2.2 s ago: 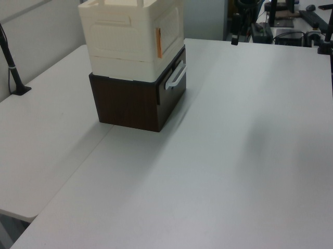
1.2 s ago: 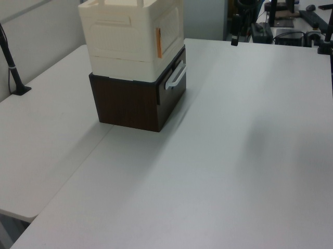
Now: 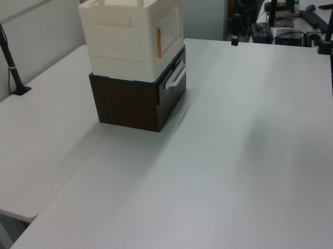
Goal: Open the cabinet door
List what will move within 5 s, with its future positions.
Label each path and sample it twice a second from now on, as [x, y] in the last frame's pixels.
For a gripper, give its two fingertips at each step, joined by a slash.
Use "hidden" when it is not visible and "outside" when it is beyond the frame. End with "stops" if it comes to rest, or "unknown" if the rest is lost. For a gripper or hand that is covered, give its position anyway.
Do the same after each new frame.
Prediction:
gripper: [242, 36]/[235, 45] [235, 33]/[231, 42] [204, 20]/[200, 27] [177, 25]/[173, 30] [165, 27]/[161, 30] [160, 28]/[156, 31] [158, 30]/[156, 32] [158, 30]/[156, 32] [158, 30]/[157, 31] [159, 30]/[158, 31] [163, 30]/[162, 31]

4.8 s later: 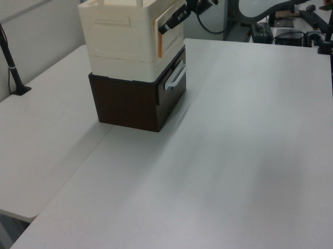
cream cabinet door with orange handle: [169, 31] [171, 30] [173, 30] [174, 30] [179, 29] [190, 28] [206, 23] [213, 20] [215, 18] stops
gripper: [162, 30]/[161, 31] [164, 30]/[163, 31] [171, 29]/[170, 30] [174, 30]/[173, 31] [181, 31]/[180, 32] [199, 31]/[196, 39] [232, 18]/[233, 27] [250, 1]/[251, 10] outside/[261, 1] outside/[262, 6] [253, 17]/[249, 23]

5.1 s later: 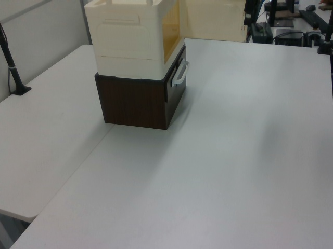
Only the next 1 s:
gripper: [252, 18]/[247, 25] [251, 21]/[246, 28] [250, 24]/[243, 34]

